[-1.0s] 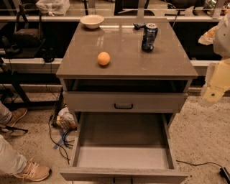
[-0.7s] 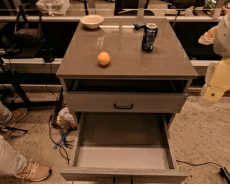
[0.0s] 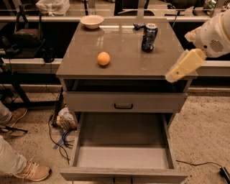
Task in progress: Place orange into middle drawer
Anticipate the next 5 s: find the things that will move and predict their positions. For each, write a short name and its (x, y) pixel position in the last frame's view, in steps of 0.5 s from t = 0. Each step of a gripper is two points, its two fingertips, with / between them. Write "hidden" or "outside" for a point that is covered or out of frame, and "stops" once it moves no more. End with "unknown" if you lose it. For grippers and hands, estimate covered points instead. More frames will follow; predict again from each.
orange: (103, 59) (103, 59) (103, 59) (103, 59) (103, 59) (103, 59) (101, 59) (100, 61) (104, 62) (121, 71) (127, 76)
robot gripper: (168, 79)/(170, 71) (151, 68)/(155, 61) (139, 71)/(142, 64) (121, 70)/(125, 64) (103, 70)/(107, 63) (94, 71)/(98, 64) (91, 68)/(97, 61) (92, 66)/(99, 57) (98, 66)/(104, 58) (115, 77)/(120, 66) (121, 82)/(126, 70)

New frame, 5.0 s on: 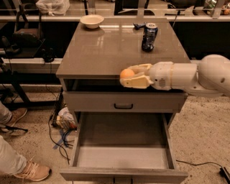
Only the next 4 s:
orange: (127, 76) (127, 91) (127, 119) (126, 126) (123, 131) (120, 136) (116, 141) (118, 141) (122, 145)
robot gripper: (121, 82)/(126, 70) (121, 97)/(126, 85) (122, 125)/(126, 114) (120, 131)/(125, 121) (118, 136)/(123, 127) (115, 140)/(120, 132) (111, 144)/(116, 138) (113, 143)/(117, 138) (115, 146)/(119, 141)

